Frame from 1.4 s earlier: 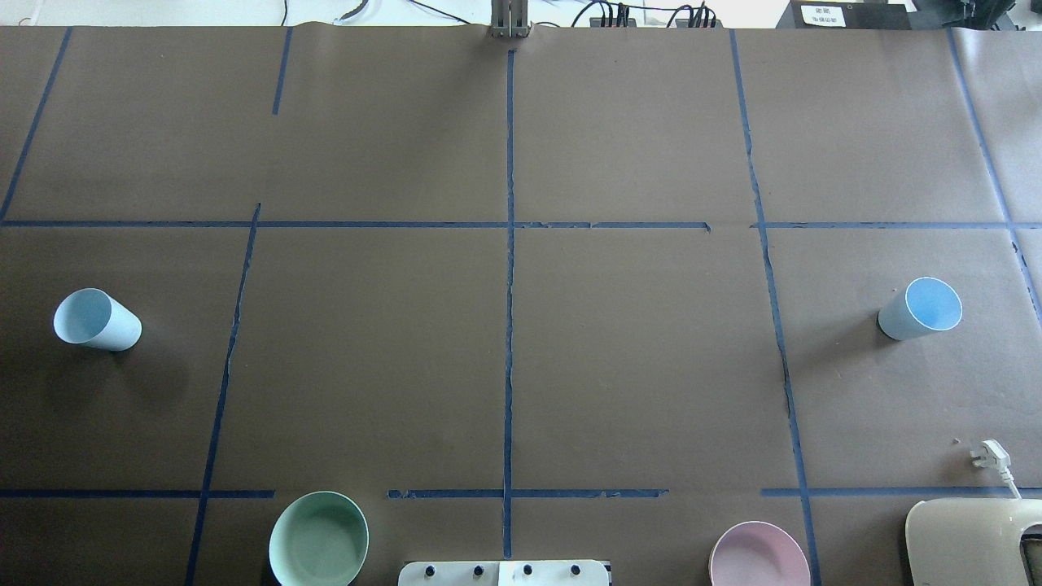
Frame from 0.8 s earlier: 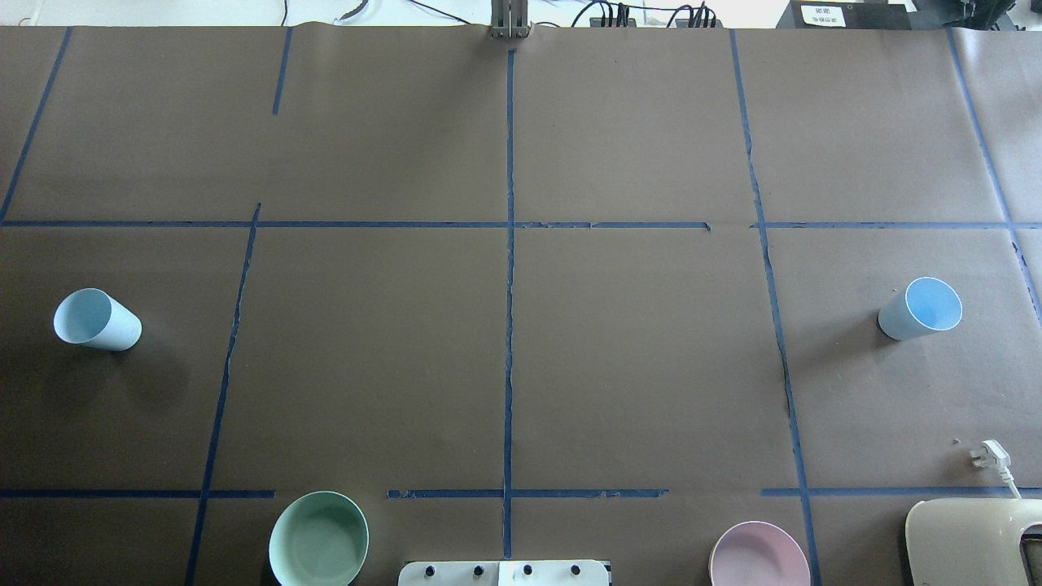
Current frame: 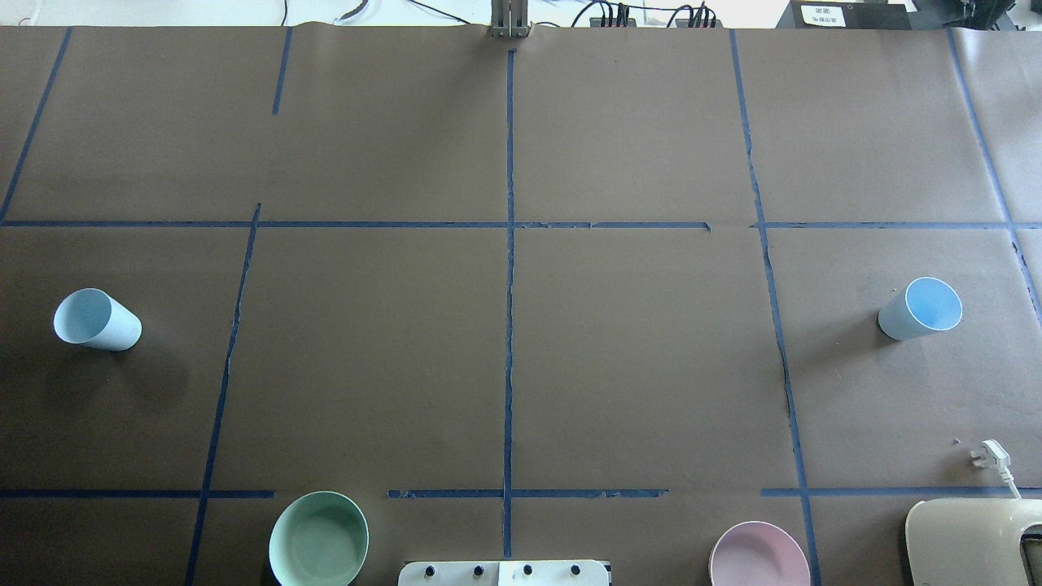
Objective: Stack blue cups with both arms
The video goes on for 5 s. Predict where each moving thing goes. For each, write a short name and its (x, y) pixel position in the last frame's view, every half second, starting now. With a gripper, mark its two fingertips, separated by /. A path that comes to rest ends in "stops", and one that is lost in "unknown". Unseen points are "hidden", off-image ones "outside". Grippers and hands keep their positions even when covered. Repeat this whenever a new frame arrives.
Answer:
pale blue cup: (98, 321) (98, 321) (98, 321) (98, 321) (98, 321) (98, 321) (125, 302) (243, 282) (390, 284) (488, 303) (503, 315)
robot's left gripper: outside outside outside/(1, 269) outside/(62, 289) (29, 311)/(91, 310) (62, 321)/(88, 320) (95, 308)/(97, 308) (201, 268)/(204, 268) (368, 293)/(370, 292) (472, 311)/(475, 310) (483, 322)/(488, 321)

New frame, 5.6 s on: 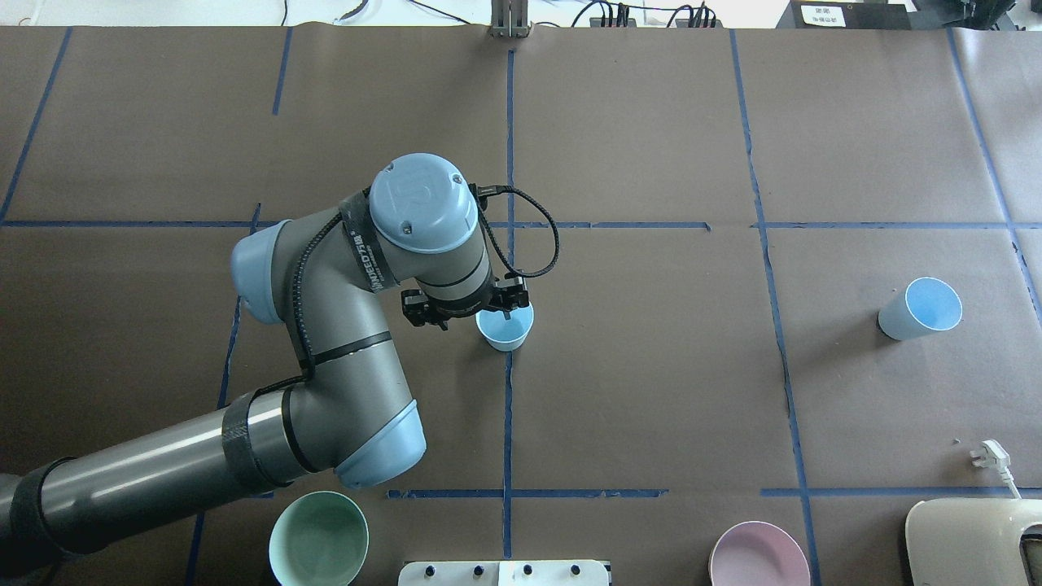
blue cup: (920, 309) (920, 309) (920, 309) (920, 309) (920, 309) (920, 309) (920, 309) (920, 309) (910, 302) (859, 261) (734, 237)
robot's left gripper: (441, 319)/(499, 310) (247, 267)/(317, 273) outside outside outside outside outside outside outside outside outside
robot's right gripper: outside outside outside outside (1005, 252)/outside (941, 269)/(999, 262) (936, 295)/(992, 288) (923, 312)/(977, 303) (932, 311)/(946, 308) (897, 284)/(899, 284) (773, 226)/(775, 226)

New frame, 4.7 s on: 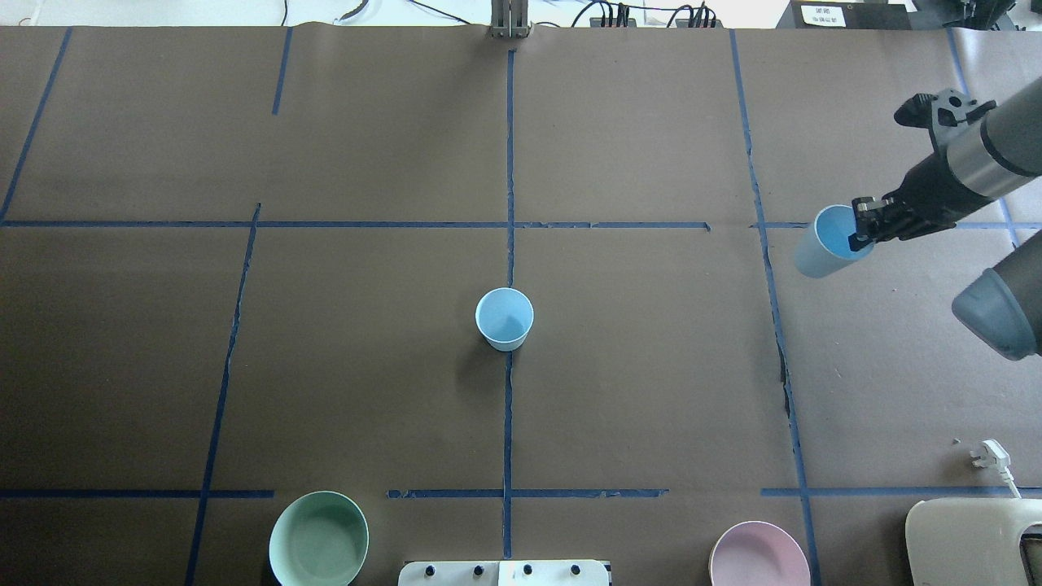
blue cup: (834, 241) (640, 234) (578, 252) (533, 274) (504, 295) (500, 315) stops
robot's right gripper: (849, 247)/(851, 247) (672, 236)/(675, 237) (529, 266)/(531, 267) (530, 285)/(532, 287) (530, 304)/(532, 305) (524, 313)/(541, 320) (514, 298)/(577, 319) (669, 228)/(736, 233) (954, 217)/(1013, 203) outside outside

